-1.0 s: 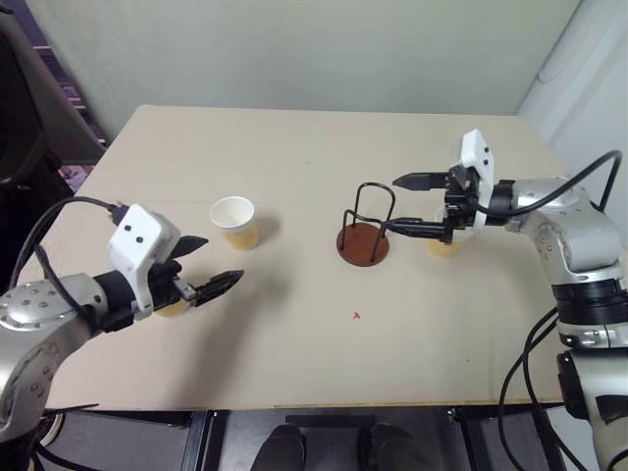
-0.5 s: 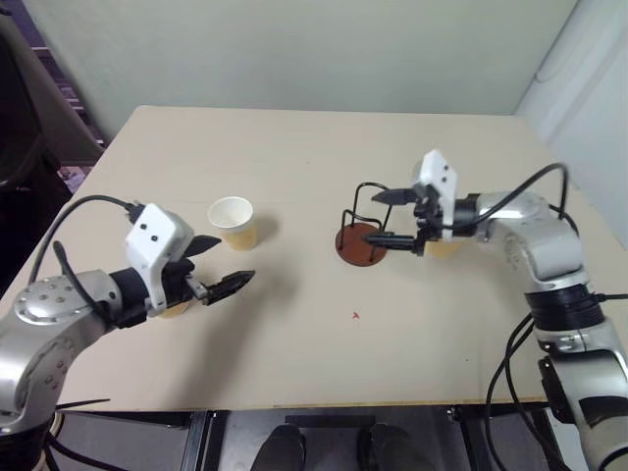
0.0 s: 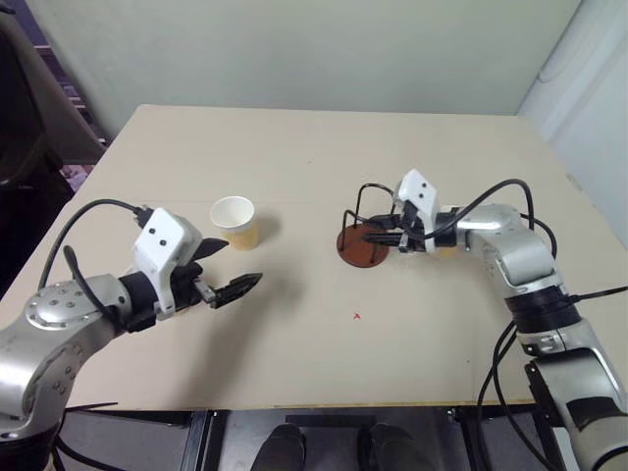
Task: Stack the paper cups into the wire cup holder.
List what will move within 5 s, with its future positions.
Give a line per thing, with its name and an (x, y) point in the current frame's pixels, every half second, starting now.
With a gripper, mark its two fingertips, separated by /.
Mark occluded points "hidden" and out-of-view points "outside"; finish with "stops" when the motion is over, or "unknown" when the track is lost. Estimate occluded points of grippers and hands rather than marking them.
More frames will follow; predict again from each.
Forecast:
wire cup holder with wooden base: (365, 228) (339, 266) (348, 303) (348, 297) (348, 297) (347, 297) (346, 297) (344, 296) (341, 294) (338, 293) (334, 293)
yellow and white paper cup: (447, 232) (447, 232) (447, 232) (447, 232) (447, 232) (447, 232) (423, 225) (393, 219) (364, 249) (340, 283) (336, 290)
yellow and white paper cup: (158, 287) (158, 287) (158, 287) (158, 287) (158, 287) (158, 287) (156, 286) (153, 286) (148, 287) (145, 287) (139, 289)
yellow and white paper cup: (235, 223) (235, 223) (235, 223) (234, 222) (233, 222) (232, 222) (230, 222) (228, 222) (226, 222) (222, 222) (217, 223)
left gripper: (230, 242)/(263, 274) (260, 265)/(285, 305) (278, 298)/(293, 345) (277, 283)/(295, 328) (274, 263)/(296, 305) (272, 242)/(297, 282) (264, 245)/(290, 284) (254, 249)/(281, 287) (247, 252)/(274, 289) (226, 248)/(255, 287) (147, 244)/(179, 288)
right gripper: (366, 220)/(361, 237) (346, 261)/(345, 269) (360, 307)/(362, 317) (383, 277)/(385, 292) (413, 244)/(416, 265) (444, 211)/(446, 238) (432, 213)/(429, 237) (414, 213)/(402, 235) (385, 238)/(379, 261) (355, 236)/(365, 266) (342, 163)/(352, 211)

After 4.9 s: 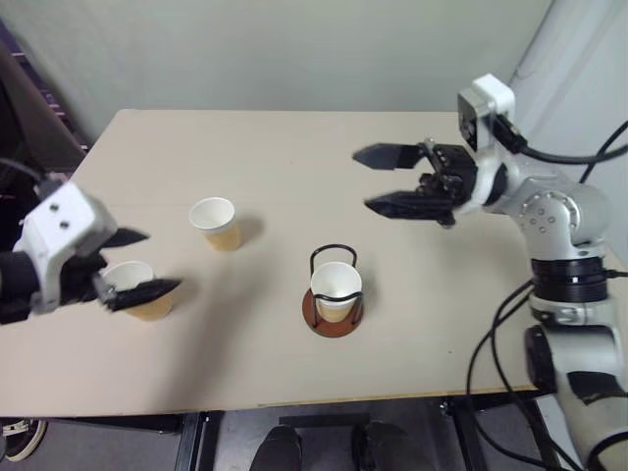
yellow and white paper cup: (138, 290) (142, 286) (153, 277) (234, 238) (312, 234) (340, 266) (339, 276) stops
yellow and white paper cup: (216, 224) (220, 221) (220, 221) (220, 221) (223, 220) (229, 218) (228, 219) (232, 218) (223, 210) (313, 189) (335, 230)
left gripper: (149, 235)/(182, 281) (138, 279)/(167, 319) (160, 280)/(174, 296) (235, 248)/(246, 257) (305, 241)/(316, 255) (325, 247)/(333, 272) (276, 178)/(291, 215) (216, 203)/(234, 235) (231, 212)/(238, 222) (308, 202)/(323, 218) (328, 241)/(338, 259)
right gripper: (352, 156)/(364, 203) (301, 192)/(303, 242) (313, 199)/(315, 249) (349, 220)/(361, 274) (372, 230)/(386, 286) (375, 227)/(384, 283) (376, 227)/(386, 283) (367, 231)/(379, 287) (374, 231)/(382, 287) (384, 225)/(390, 280) (398, 220)/(400, 273)

